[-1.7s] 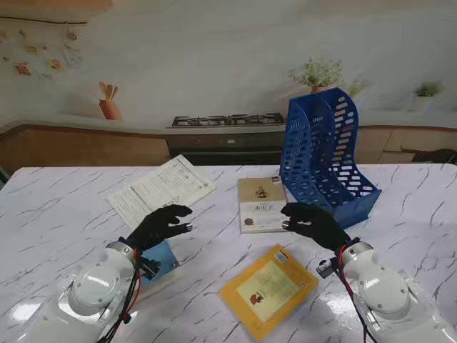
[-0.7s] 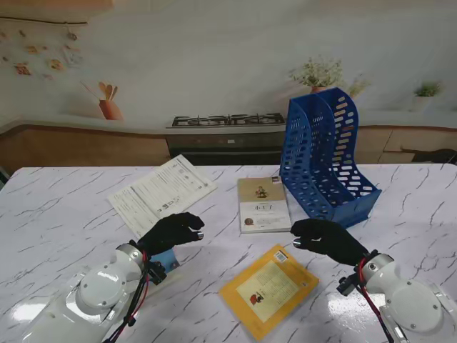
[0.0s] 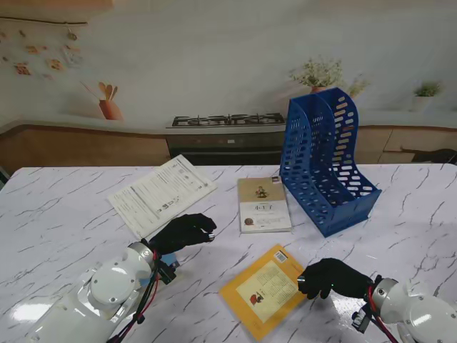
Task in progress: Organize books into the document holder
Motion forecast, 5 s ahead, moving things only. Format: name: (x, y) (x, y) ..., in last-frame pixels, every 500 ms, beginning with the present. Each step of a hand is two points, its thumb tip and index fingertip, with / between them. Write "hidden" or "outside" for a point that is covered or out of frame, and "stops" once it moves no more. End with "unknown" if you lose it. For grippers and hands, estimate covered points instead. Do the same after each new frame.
yellow book: (268, 291) (264, 285) (259, 281) (251, 281) (243, 282) (243, 282) (243, 282) (243, 282) (244, 282) stops
left hand: (214, 237)/(216, 227) (214, 237)/(216, 228) (214, 238)/(216, 230) (215, 241)/(218, 233) (217, 243)/(219, 235) (218, 240)/(217, 231) (219, 241)/(214, 236) (221, 240)/(212, 244) (223, 241)/(215, 252) (225, 246)/(220, 247) (227, 255)/(223, 242)
right hand: (298, 280)/(299, 287) (293, 270)/(295, 276) (287, 261)/(289, 266) (275, 255)/(276, 255) (265, 248)/(265, 244) (272, 246)/(277, 249) (266, 249)/(276, 255) (261, 248)/(273, 258) (256, 248)/(270, 258) stops

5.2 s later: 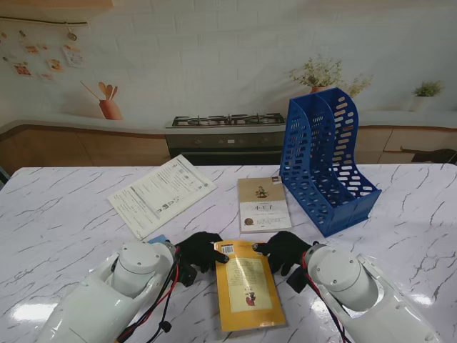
yellow book: (248, 284) (252, 285) (252, 260) (253, 242) (255, 232) (258, 229) (261, 231) (265, 232) (280, 213) (305, 176) (338, 155)
left hand: (228, 259)/(224, 242) (231, 259)/(228, 240) (231, 243)/(231, 221) (233, 227)/(236, 203) (236, 215)/(241, 192) (240, 210)/(244, 187) (244, 207)/(247, 183) (243, 198)/(244, 180) (227, 194)/(233, 181) (218, 204)/(224, 193) (214, 211)/(220, 200)
right hand: (253, 247)/(268, 255) (259, 249)/(271, 253) (271, 220)/(279, 216) (267, 192)/(272, 181) (260, 195)/(261, 179) (262, 205)/(261, 187) (267, 209)/(265, 190) (271, 210)/(271, 192) (287, 192)/(288, 175) (314, 155)/(320, 135) (348, 133)/(356, 113)

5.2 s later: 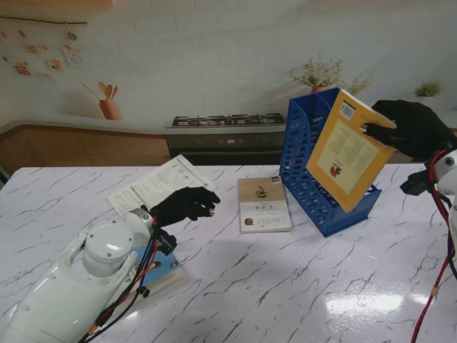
yellow book: (352, 150) (374, 150) (378, 147) (369, 144) (359, 142) (355, 150) (353, 160) (353, 165) (354, 166) (356, 165) (359, 165)
left hand: (214, 212)/(220, 201) (213, 214)/(219, 204) (211, 217)/(217, 207) stops
right hand: (361, 128)/(371, 109) (382, 128)/(392, 111) (387, 124)/(397, 110) (376, 122)/(385, 108) (363, 122)/(372, 109) (358, 132)/(366, 119) (354, 148)/(361, 136) (352, 158)/(359, 146) (351, 159)/(357, 146) (351, 149)/(359, 141) (344, 145)/(354, 132)

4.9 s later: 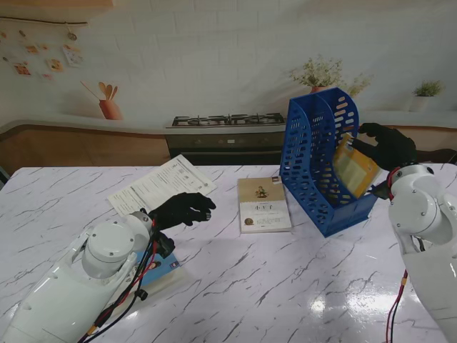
beige and white book: (264, 204) (264, 204) (264, 204) (264, 204) (264, 204) (264, 204) (262, 210) (260, 230) (262, 261) (263, 279) (263, 279)
left hand: (210, 216)/(216, 207) (209, 217)/(214, 208) (208, 218)/(213, 209) (208, 220)/(214, 210) (209, 221)/(214, 211) (209, 222)/(214, 212) (208, 223)/(213, 213) (209, 223)/(213, 214) (210, 224)/(215, 216) (216, 231)/(220, 224) (224, 242)/(227, 237)
right hand: (348, 141)/(359, 129) (323, 161)/(331, 146) (299, 181)/(305, 165) (281, 197)/(284, 184) (266, 199)/(266, 190) (252, 206)/(251, 202) (248, 217)/(248, 216) (250, 242)/(249, 244) (253, 273)/(251, 275) (261, 278)/(260, 279) (278, 254)/(281, 253)

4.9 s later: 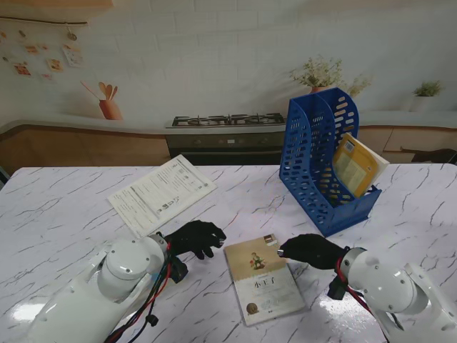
beige and white book: (263, 279) (262, 279) (257, 276) (257, 276) (257, 276) (257, 276) (256, 276) (257, 277) (257, 278) (259, 282) (258, 291)
left hand: (223, 242)/(226, 237) (233, 244)/(237, 239) (238, 238)/(241, 233) (231, 231)/(226, 237) (227, 233)/(218, 244) (232, 235)/(226, 248) (232, 235)/(227, 251) (229, 234)/(226, 252) (229, 235)/(228, 251) (235, 239)/(239, 243) (239, 251)/(244, 245)
right hand: (278, 252)/(281, 251) (276, 263)/(278, 268) (273, 264)/(276, 270) (281, 249)/(288, 252) (275, 244)/(289, 252) (270, 241)/(284, 250) (267, 239)/(280, 250) (266, 239)/(280, 250) (265, 238)/(279, 250) (263, 239)/(276, 250) (260, 241)/(272, 252)

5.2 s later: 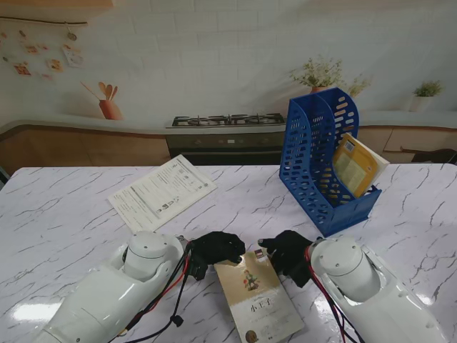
beige and white book: (257, 297) (256, 296) (259, 287) (261, 283) (264, 282) (267, 272) (272, 244) (297, 200) (324, 187) (353, 176) (377, 166)
left hand: (240, 260)/(244, 251) (238, 257)/(243, 246) (243, 248)/(247, 237) (246, 242)/(252, 232) (249, 238)/(256, 229) (249, 225)/(257, 217) (243, 201)/(253, 189) (230, 202)/(239, 189) (227, 207)/(236, 194) (224, 212)/(232, 199) (222, 216)/(230, 204)
right hand: (258, 242)/(269, 254) (259, 242)/(270, 252) (257, 251)/(267, 238) (264, 252)/(266, 232) (271, 254)/(267, 231) (276, 246)/(273, 223) (283, 221)/(287, 199) (311, 182)/(319, 161) (340, 171)/(351, 150) (369, 159)/(385, 140) (393, 150)/(412, 131)

